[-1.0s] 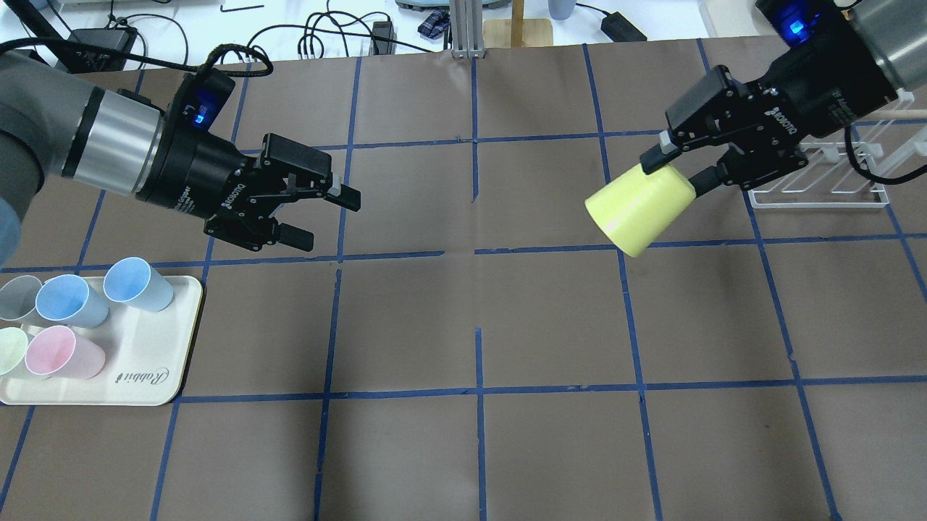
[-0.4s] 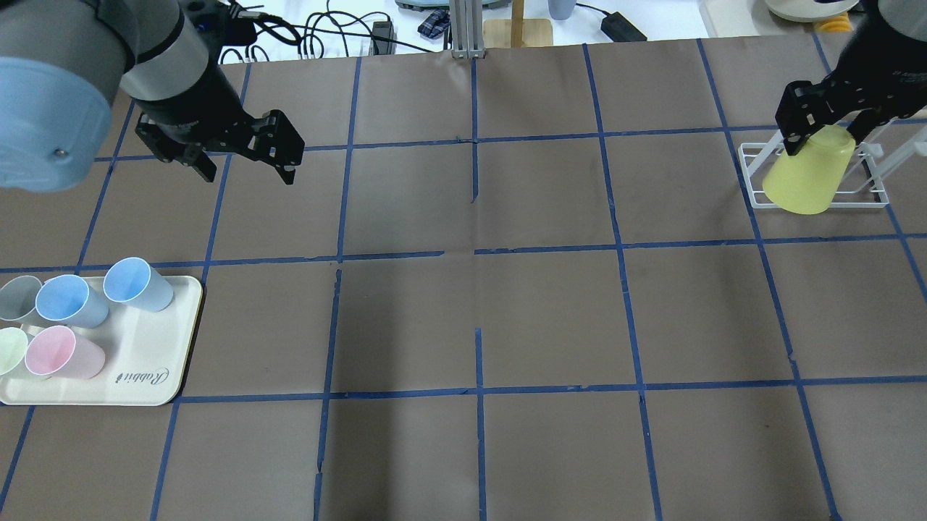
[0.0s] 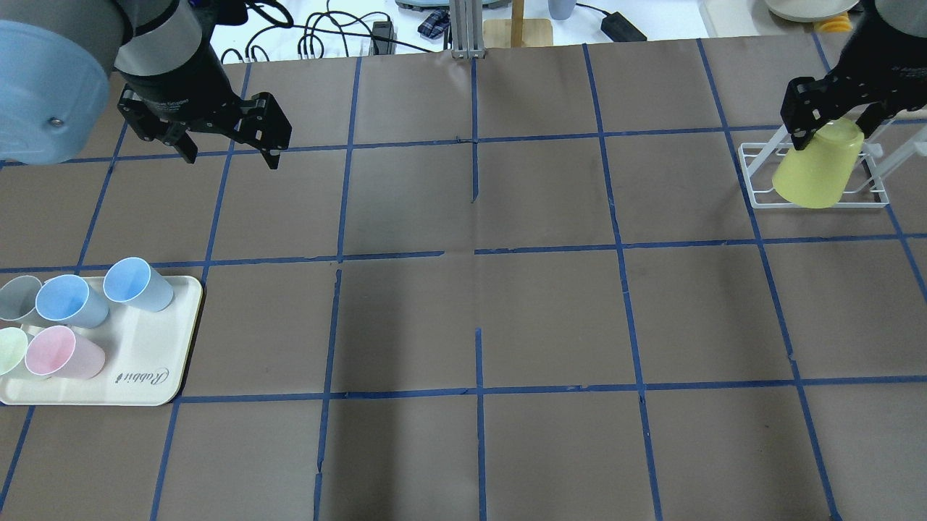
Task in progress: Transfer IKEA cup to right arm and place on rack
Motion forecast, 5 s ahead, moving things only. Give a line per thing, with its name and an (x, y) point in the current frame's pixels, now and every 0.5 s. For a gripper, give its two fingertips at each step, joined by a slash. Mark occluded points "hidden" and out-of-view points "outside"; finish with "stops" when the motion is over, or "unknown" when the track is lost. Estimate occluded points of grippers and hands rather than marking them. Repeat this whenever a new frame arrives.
yellow plastic cup: (818, 164) (820, 148) (840, 140) (858, 136) (857, 142) (844, 149) (828, 160) (814, 168) stops
robot's left gripper: (197, 157)/(272, 162) (199, 158)/(274, 163) (214, 163)/(287, 165) (221, 169)/(293, 171) (221, 170)/(293, 172) (221, 168)/(293, 170) (221, 167)/(293, 169) (220, 166)/(293, 168) (218, 166)/(291, 168) (210, 162)/(284, 163) (206, 163)/(281, 164)
robot's right gripper: (800, 142)/(857, 132) (801, 129)/(856, 118) (828, 113)/(880, 100) (846, 118)/(893, 104) (845, 125)/(890, 113) (833, 126)/(876, 115) (821, 138)/(864, 128) (816, 137)/(877, 122) (822, 120)/(889, 105) (771, 132)/(845, 123) (718, 145)/(801, 137)

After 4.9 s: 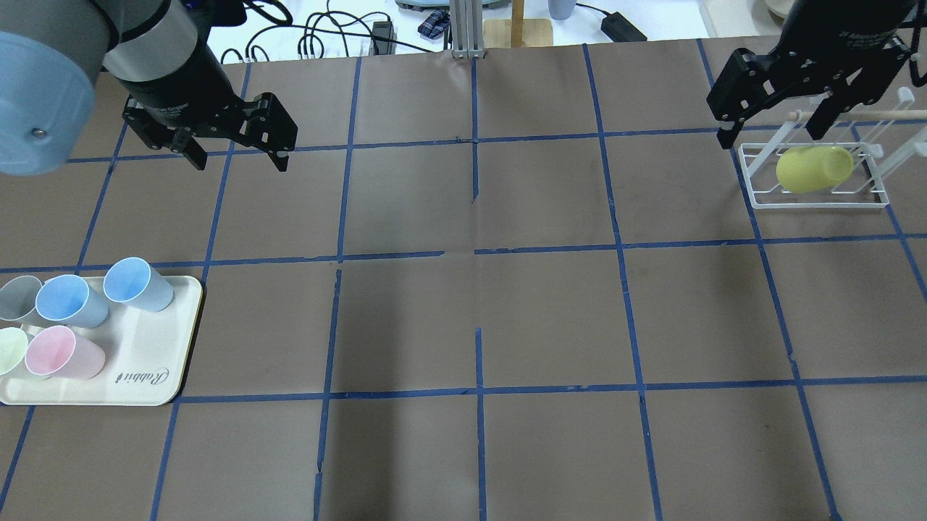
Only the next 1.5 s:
robot's right gripper: (726, 142)/(809, 134) (686, 161)/(769, 154) (667, 149)/(749, 141) (667, 134)/(748, 126)

